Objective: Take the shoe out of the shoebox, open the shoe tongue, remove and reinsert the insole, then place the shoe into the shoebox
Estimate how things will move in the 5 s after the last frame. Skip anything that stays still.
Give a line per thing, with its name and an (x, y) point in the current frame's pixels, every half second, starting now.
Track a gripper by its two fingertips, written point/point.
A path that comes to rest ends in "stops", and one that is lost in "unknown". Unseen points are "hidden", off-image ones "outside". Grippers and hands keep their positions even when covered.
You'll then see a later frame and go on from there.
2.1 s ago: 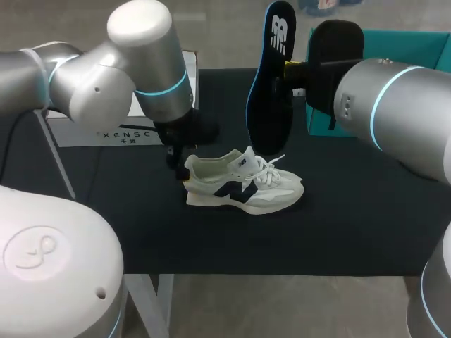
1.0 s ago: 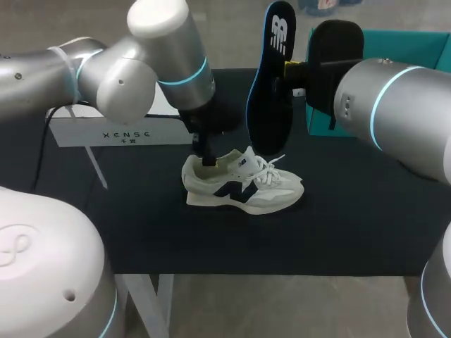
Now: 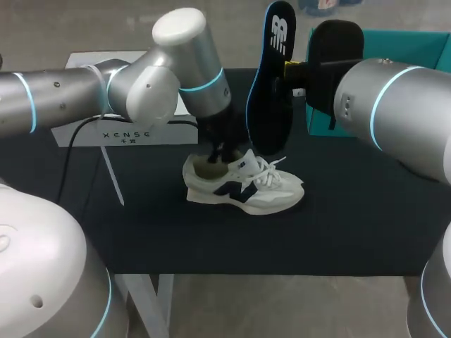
white sneaker: (242, 183) (241, 181) (240, 178) (242, 167) (244, 159) (248, 164) (247, 169) (248, 173) stops
black and blue insole: (273, 82) (273, 82) (273, 82) (273, 82) (273, 82) (273, 82) (273, 82) (273, 82) (273, 82) (273, 82) (287, 77)
left gripper: (228, 167)/(236, 158) (231, 161)/(239, 155) (234, 156)/(241, 152) (241, 150)/(247, 147) (245, 143)/(251, 142) (249, 147)/(256, 146) (249, 153)/(257, 153) (246, 154)/(263, 159) (240, 143)/(273, 146) (227, 115)/(269, 101) (221, 101)/(257, 80)
right gripper: (283, 66)/(281, 70) (283, 66)/(281, 70) (283, 66)/(281, 70) (283, 66)/(281, 70) (283, 66)/(281, 70) (283, 66)/(281, 70) (283, 66)/(281, 70) (283, 66)/(281, 70) (283, 66)/(281, 70) (283, 66)/(281, 70) (295, 63)/(293, 67)

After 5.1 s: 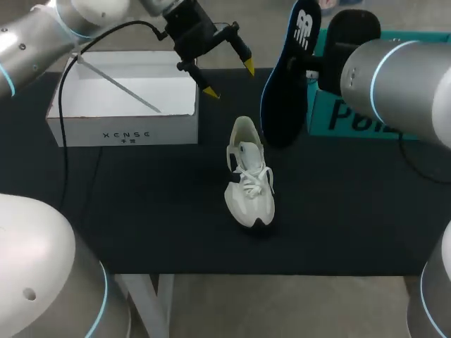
black and blue insole: (291, 76) (299, 65) (303, 57) (302, 54) (298, 46) (293, 41) (279, 48) (271, 54) (275, 63) (276, 67) (274, 72)
left gripper: (220, 99)/(254, 77) (215, 101)/(244, 78) (212, 102)/(239, 79) (215, 96)/(238, 71) (225, 85)/(240, 52) (241, 85)/(255, 54) (254, 84)/(268, 58) (262, 84)/(271, 70) (264, 89)/(273, 71) (265, 92)/(272, 71) (268, 86)/(271, 74)
right gripper: (297, 62)/(296, 66) (310, 48)/(310, 52) (317, 38)/(319, 42) (316, 35)/(319, 38) (312, 28)/(315, 31) (305, 24)/(308, 26) (290, 30)/(293, 31) (282, 35)/(285, 37) (285, 43)/(288, 45) (285, 45)/(288, 47) (282, 48)/(285, 50)

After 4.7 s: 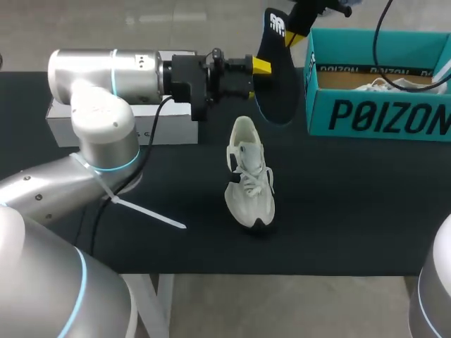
black and blue insole: (276, 68) (272, 74) (269, 73) (263, 70) (258, 67) (258, 68) (255, 58) (258, 59) (259, 59) (260, 54) (257, 46)
left gripper: (266, 94)/(271, 71) (269, 81)/(271, 76) (266, 78)/(268, 73) (259, 72)/(260, 68) (255, 68)/(256, 65) (254, 68)/(256, 64) (252, 58)/(253, 55) (254, 59)/(256, 56) (256, 59)/(258, 56) (257, 55)/(258, 50) (254, 48)/(255, 42)
right gripper: (285, 46)/(288, 47) (280, 49)/(283, 51) (276, 26)/(296, 34) (279, 2)/(315, 21) (291, 2)/(319, 24) (307, 10)/(322, 39) (317, 29)/(318, 60) (334, 33)/(335, 71) stops

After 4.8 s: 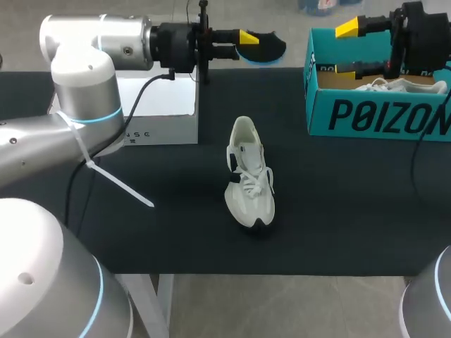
black and blue insole: (261, 47) (252, 45) (248, 44) (247, 46) (246, 50) (245, 55) (244, 63) (245, 69) (249, 69) (253, 69) (255, 68)
left gripper: (257, 49)/(259, 42) (249, 48)/(250, 42) (245, 44)/(245, 40) (244, 42)/(243, 41) (243, 41)/(242, 43) (242, 40)/(241, 43) (241, 47)/(241, 50) (242, 53)/(242, 57) (245, 53)/(245, 57) (249, 52)/(248, 55) (252, 51)/(251, 54)
right gripper: (335, 35)/(335, 73) (335, 35)/(335, 73) (335, 35)/(335, 73) (335, 35)/(335, 73) (335, 35)/(335, 73) (335, 35)/(335, 73) (336, 31)/(340, 66) (332, 21)/(348, 49) (321, 11)/(348, 34) (289, 8)/(331, 24) (254, 18)/(306, 21)

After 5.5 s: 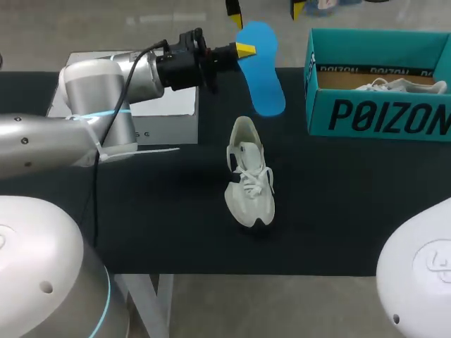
black and blue insole: (261, 68) (263, 68) (264, 68) (264, 67) (264, 67) (264, 67) (263, 65) (260, 62) (255, 54) (255, 43) (256, 32)
left gripper: (256, 51)/(255, 54) (257, 50)/(256, 54) (259, 49)/(258, 52) (261, 48)/(260, 51) (261, 48)/(260, 51) (261, 48)/(260, 51) (259, 47)/(259, 50) (256, 43)/(256, 47) (252, 39)/(251, 42) (253, 31)/(252, 33) (256, 23)/(255, 22)
right gripper: (241, 30)/(295, 20) (239, 19)/(291, 18) (237, 22)/(289, 22) (235, 25)/(286, 26) (235, 25)/(286, 26) (235, 25)/(286, 26) (234, 22)/(285, 27) (250, 20)/(296, 33) (273, 20)/(311, 42) (286, 18)/(317, 48) (291, 19)/(319, 53)

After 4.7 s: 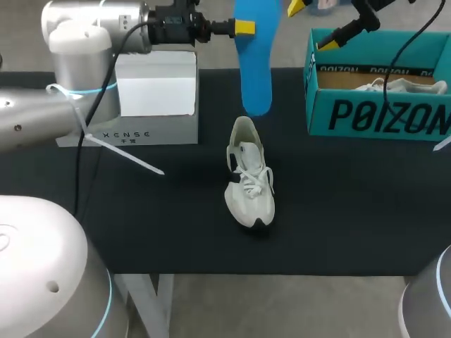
black and blue insole: (256, 38) (256, 28) (254, 18) (257, 15) (259, 12) (264, 18) (272, 19) (278, 19) (283, 21) (289, 23) (295, 25)
left gripper: (255, 27)/(254, 29) (256, 20)/(255, 18) (255, 18)/(255, 13) (255, 18)/(256, 13) (256, 18)/(257, 13) (260, 23)/(262, 19) (269, 26)/(271, 23) (276, 26)/(277, 22) (281, 25)/(282, 21) (254, 47)/(261, 30) (207, 82)/(223, 44)
right gripper: (289, 17)/(319, 50) (292, 20)/(320, 55) (302, 14)/(323, 54) (305, 10)/(320, 51) (308, 6)/(317, 48) (307, 5)/(312, 46) (298, 12)/(303, 45) (292, 19)/(298, 39) (289, 25)/(292, 33) (291, 28)/(293, 32) (297, 30)/(299, 33)

